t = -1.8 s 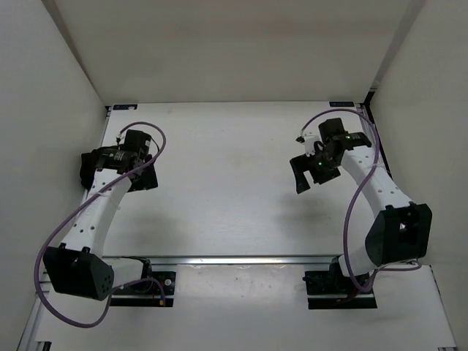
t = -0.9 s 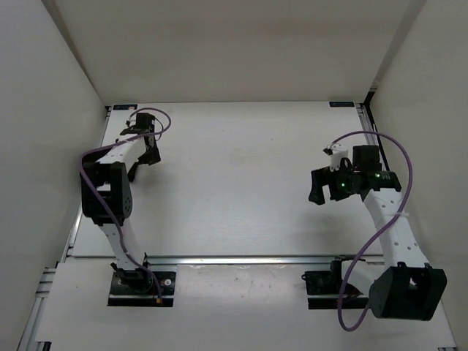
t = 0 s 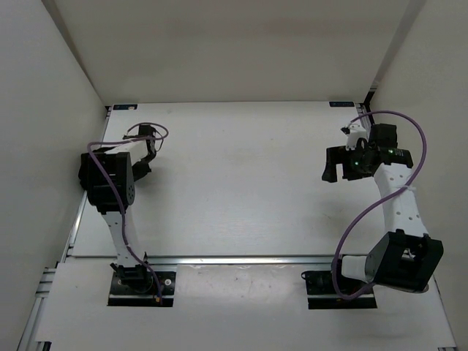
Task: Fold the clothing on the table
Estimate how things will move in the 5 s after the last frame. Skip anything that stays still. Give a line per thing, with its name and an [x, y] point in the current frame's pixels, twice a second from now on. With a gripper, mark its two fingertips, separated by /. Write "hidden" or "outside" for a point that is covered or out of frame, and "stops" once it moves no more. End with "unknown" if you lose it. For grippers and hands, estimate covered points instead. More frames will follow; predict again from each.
black garment: [106, 170] [147, 181] [188, 192] [198, 195] [198, 195] [198, 195] [203, 195] [254, 170] [279, 145] [268, 139] [259, 140]
robot's left gripper: [132, 181]/[132, 181] [208, 199]/[208, 199] [190, 171]/[215, 173] [139, 192]/[164, 191] [125, 194]/[149, 189] [145, 184]/[160, 181] [164, 183]/[164, 183] [257, 135]/[257, 135] [284, 99]/[284, 99] [273, 89]/[273, 89] [238, 113]/[238, 113]
robot's right gripper: [323, 177]/[345, 174] [313, 186]/[334, 180] [303, 194]/[321, 187] [280, 183]/[294, 173] [273, 187]/[286, 172] [281, 184]/[295, 170] [285, 186]/[300, 173] [295, 189]/[314, 177] [304, 172]/[326, 164] [294, 169]/[315, 159] [287, 166]/[305, 154]

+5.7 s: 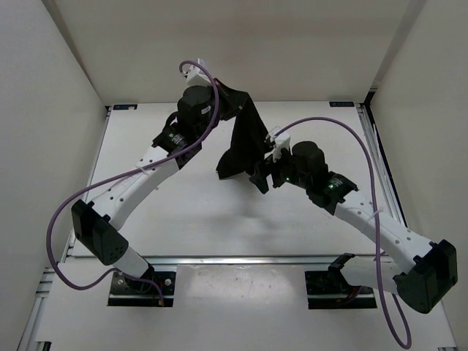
black garment: [245, 142] [250, 133] [254, 133] [253, 135] [261, 139] [268, 145] [256, 141] [254, 167] [252, 193] [250, 212] [248, 211]
robot's left gripper: [246, 94]/[246, 94] [264, 89]/[264, 89] [263, 86]/[263, 86] [267, 89]/[267, 89] [250, 94]/[250, 94] [223, 104]/[223, 104] [216, 135]/[216, 135] [180, 172]/[192, 161] [198, 186]/[218, 181] [204, 198]/[224, 197] [213, 194]/[217, 194]
robot's right gripper: [250, 176]/[268, 163] [250, 158]/[272, 152] [248, 154]/[270, 148] [246, 149]/[269, 148] [279, 147]/[279, 147] [289, 128]/[289, 128] [277, 153]/[277, 153] [290, 188]/[305, 174] [293, 192]/[308, 197] [293, 195]/[308, 202] [295, 188]/[308, 195]

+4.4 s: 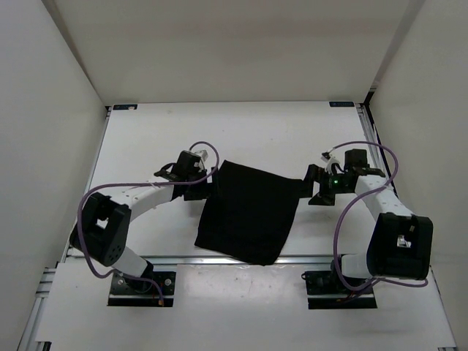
black garment: [250, 212] [248, 211] [247, 210] [244, 206] [245, 204] [245, 205] [245, 205] [249, 199] [252, 195] stops
robot's left gripper: [202, 197]/[222, 195] [207, 196]/[223, 196] [213, 190]/[213, 190] [214, 183]/[214, 183] [214, 184]/[214, 184] [215, 186]/[216, 186] [213, 188]/[215, 188] [213, 192]/[214, 191] [199, 187]/[218, 183] [197, 221]/[213, 213] [207, 234]/[222, 225]
robot's right gripper: [293, 196]/[308, 202] [294, 191]/[309, 199] [292, 177]/[302, 183] [288, 184]/[291, 185] [292, 154]/[292, 154] [282, 181]/[299, 183] [291, 184]/[300, 186] [291, 159]/[291, 159] [288, 173]/[303, 174] [290, 205]/[301, 208] [287, 223]/[297, 224]

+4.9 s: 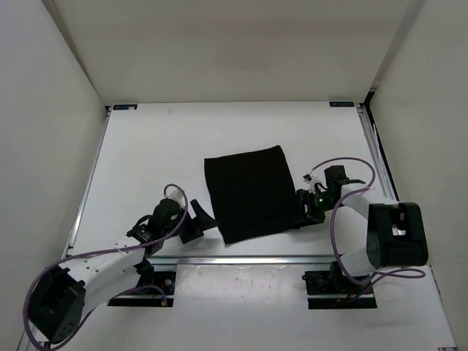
black garment: [252, 195] [254, 194] [255, 193] [254, 193] [242, 194] [241, 195] [241, 195] [241, 195] [240, 195] [242, 199] [243, 199]
robot's left gripper: [203, 233]/[218, 223] [221, 228]/[237, 220] [232, 233]/[242, 228] [225, 222]/[225, 222] [210, 227]/[210, 227] [200, 225]/[212, 215] [206, 239]/[219, 230] [214, 235]/[219, 231] [215, 231]/[215, 231] [210, 224]/[210, 224] [205, 214]/[205, 213]
robot's right gripper: [289, 222]/[299, 224] [286, 222]/[296, 224] [292, 222]/[297, 223] [298, 222]/[298, 222] [292, 215]/[305, 218] [284, 227]/[291, 228] [280, 228]/[283, 229] [282, 228]/[283, 228] [287, 221]/[287, 221] [293, 209]/[293, 209] [287, 202]/[287, 202]

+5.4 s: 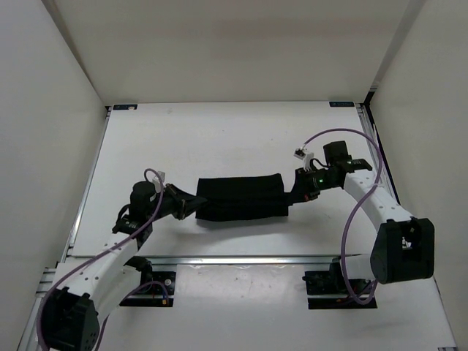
black garment: [242, 197] [242, 195] [241, 193] [241, 190] [241, 190] [241, 190] [241, 190] [244, 188] [246, 187] [247, 186] [249, 185]
robot's left gripper: [206, 200]/[206, 200] [208, 196]/[208, 196] [207, 193]/[214, 176] [212, 171]/[223, 157] [214, 194]/[228, 183] [216, 197]/[231, 187] [212, 183]/[227, 173] [219, 182]/[232, 170] [218, 180]/[231, 168] [217, 180]/[230, 167] [245, 187]/[245, 187]
robot's right gripper: [286, 201]/[286, 201] [286, 195]/[286, 195] [277, 177]/[286, 177] [287, 164]/[287, 164] [268, 173]/[268, 173] [267, 165]/[267, 165] [269, 168]/[269, 168] [263, 196]/[263, 196] [267, 190]/[267, 190] [279, 196]/[279, 196] [292, 174]/[292, 174]

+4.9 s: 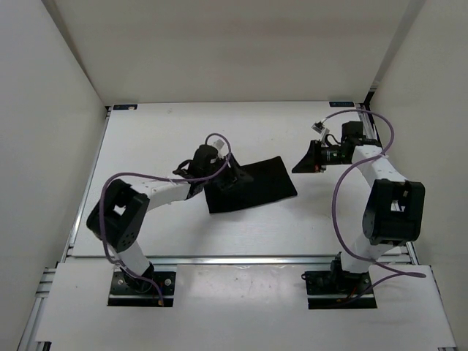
black garment: [249, 185] [249, 185] [237, 173] [243, 169] [245, 174] [244, 176] [241, 192] [238, 201] [236, 206] stops
robot's left gripper: [243, 184]/[251, 178] [230, 195]/[230, 195] [215, 157]/[215, 157] [232, 171]/[237, 172] [247, 182]/[247, 182] [251, 207]/[251, 207] [227, 237]/[227, 237] [192, 235]/[212, 230] [199, 258]/[217, 249] [204, 251]/[218, 240] [207, 242]/[222, 232]
robot's right gripper: [292, 170]/[292, 170] [304, 172]/[304, 172] [311, 172]/[311, 172] [307, 184]/[307, 184] [303, 186]/[303, 186] [304, 186]/[304, 186] [294, 198]/[295, 198] [289, 212]/[302, 218] [278, 228]/[292, 232] [272, 231]/[285, 231] [273, 230]/[285, 230]

